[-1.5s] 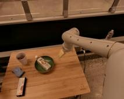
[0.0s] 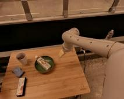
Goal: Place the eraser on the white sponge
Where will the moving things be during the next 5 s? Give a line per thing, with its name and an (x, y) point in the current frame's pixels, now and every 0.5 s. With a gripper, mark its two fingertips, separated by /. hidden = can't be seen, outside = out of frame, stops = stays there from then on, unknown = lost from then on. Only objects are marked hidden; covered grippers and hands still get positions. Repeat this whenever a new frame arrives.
robot's right gripper: (60, 57)/(70, 51) (60, 57)/(70, 51) (58, 57)/(68, 51) (48, 61)/(57, 52) (41, 62)/(50, 53) (41, 63)/(50, 54) (32, 73)/(40, 61) (24, 79)/(32, 65) (23, 81)/(31, 67) (12, 87)/(20, 73) (12, 88)/(19, 74)

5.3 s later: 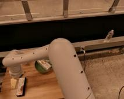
black eraser with white label: (21, 87) (21, 87) (21, 87) (21, 87) (21, 87) (22, 87) (23, 86) (23, 84) (24, 81) (25, 75) (21, 73)
robot's right gripper: (13, 89)/(21, 75) (16, 89)/(29, 79) (17, 90)/(32, 82) (13, 91)/(28, 82) (12, 92)/(27, 82) (13, 92)/(28, 82) (18, 89)/(25, 84) (21, 87)/(22, 86) (24, 81)/(25, 81) (26, 74)/(27, 73) (20, 73)/(21, 72)

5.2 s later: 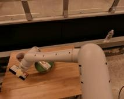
black eraser with white label: (19, 72) (14, 70) (15, 70) (18, 70) (18, 70) (20, 70) (24, 68) stops
blue-grey sponge: hidden (18, 72) (18, 72) (18, 72) (18, 72) (19, 72) (19, 71) (19, 73) (19, 74) (19, 75) (19, 75)
robot's right gripper: (18, 73)/(19, 72) (13, 71)/(13, 70) (14, 70)/(14, 69) (18, 70)/(18, 69) (16, 73)/(20, 67) (14, 76)/(22, 64) (14, 76)/(22, 64) (15, 75)/(23, 63) (18, 74)/(27, 62) stops

